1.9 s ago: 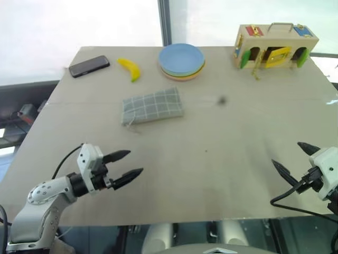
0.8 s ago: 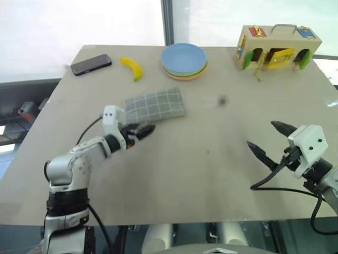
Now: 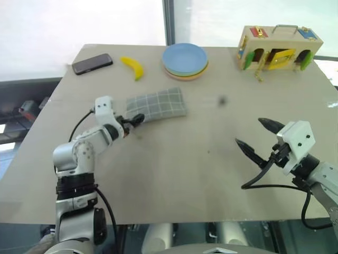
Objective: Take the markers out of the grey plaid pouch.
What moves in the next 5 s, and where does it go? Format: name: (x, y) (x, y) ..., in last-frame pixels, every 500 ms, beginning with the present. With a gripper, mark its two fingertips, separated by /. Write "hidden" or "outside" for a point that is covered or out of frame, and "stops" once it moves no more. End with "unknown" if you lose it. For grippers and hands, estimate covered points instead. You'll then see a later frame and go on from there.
grey plaid pouch: (156, 106) (164, 107) (169, 107) (171, 106) (197, 101) (209, 102) (208, 104) (212, 108) (214, 111) (211, 109) (209, 109)
left gripper: (142, 115)/(144, 116) (152, 130)/(167, 133) (145, 114)/(153, 131) (157, 112)/(158, 128) (177, 106)/(178, 113) (185, 105)/(186, 108) (186, 109)/(187, 112) (189, 114)/(189, 118) stops
right gripper: (258, 119)/(235, 139) (250, 124)/(229, 147) (238, 127)/(221, 152) (236, 130)/(218, 156) (220, 116)/(202, 136) (199, 111)/(187, 123) (200, 108)/(197, 112) (232, 103)/(230, 105) (251, 103)/(250, 106) (247, 117)/(241, 121) (222, 111)/(219, 114)

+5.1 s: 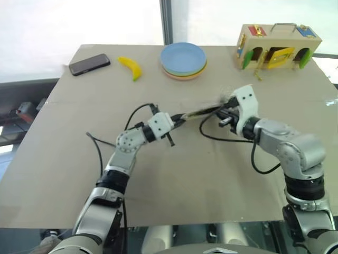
grey plaid pouch: (209, 110) (207, 114) (204, 117) (203, 133) (203, 135) (200, 142) (200, 146) (202, 142) (206, 137) (211, 135) (214, 133)
left gripper: (187, 114)/(188, 118) (187, 114)/(188, 118) (184, 117)/(186, 121) (183, 141)/(185, 143) (182, 138)/(185, 141) (182, 138)/(184, 141) (181, 143)/(184, 145) (181, 138)/(184, 139) (182, 135)/(186, 137) (185, 133)/(189, 135) (187, 126)/(192, 129)
right gripper: (216, 108)/(214, 111) (203, 116)/(201, 123) (206, 113)/(204, 131) (206, 125)/(209, 134) (198, 129)/(200, 140) (208, 134)/(208, 144) (196, 139)/(198, 146) (199, 130)/(200, 135) (214, 114)/(212, 121) (220, 103)/(216, 110) (221, 110)/(218, 117)

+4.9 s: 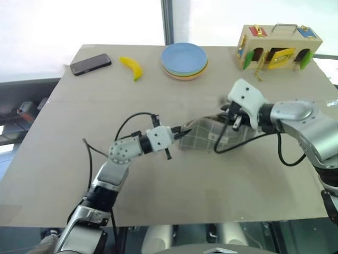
grey plaid pouch: (214, 133) (212, 132) (211, 138) (211, 141) (206, 135) (208, 132) (210, 129) (212, 122) (206, 119) (204, 119) (203, 124)
green highlighter: hidden hidden hidden hidden hidden hidden (212, 117) (232, 98) hidden hidden (303, 135)
left gripper: (187, 126)/(192, 129) (186, 125)/(192, 128) (187, 129)/(192, 132) (187, 137)/(190, 140) (186, 139)/(189, 143) (186, 132)/(190, 136) (186, 126)/(191, 129) (186, 118)/(191, 120) (179, 117)/(184, 119) (177, 118)/(182, 120) (181, 122)/(185, 124)
right gripper: (221, 107)/(218, 115) (222, 119)/(219, 123) (209, 132)/(210, 142) (202, 138)/(203, 146) (194, 136)/(194, 141) (200, 125)/(197, 132) (206, 114)/(200, 123) (233, 89)/(221, 97) (271, 116)/(266, 125) (253, 111)/(249, 116) (209, 119)/(206, 123)

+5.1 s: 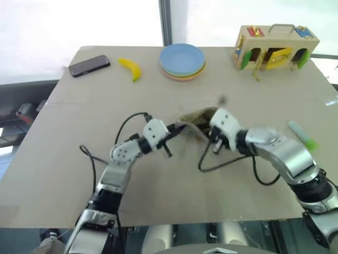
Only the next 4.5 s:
grey plaid pouch: (202, 125) (195, 129) (188, 123) (176, 122) (190, 122) (191, 122) (184, 115) (177, 108) (164, 104) (156, 102)
green highlighter: (303, 135) (296, 132) (294, 131) (294, 131) (296, 132) (297, 132) (298, 132) (299, 133) hidden (296, 132)
red and black marker: hidden hidden hidden hidden (194, 122) (196, 113) (242, 131) (287, 149) (286, 149) (285, 147)
left gripper: (182, 123)/(186, 125) (177, 131)/(180, 133) (174, 138)/(176, 140) (173, 134)/(175, 137) (170, 126)/(173, 129) (173, 124)/(176, 125) (163, 119)/(167, 121) (153, 113)/(158, 116) (141, 128)/(148, 135) (133, 147)/(143, 158)
right gripper: (202, 125)/(200, 129) (186, 129)/(186, 135) (170, 127)/(170, 134) (168, 125)/(169, 129) (192, 116)/(190, 122) (194, 106)/(190, 113) (236, 123)/(232, 130) (278, 140)/(273, 147) (280, 149)/(267, 161) (283, 162)/(263, 180)

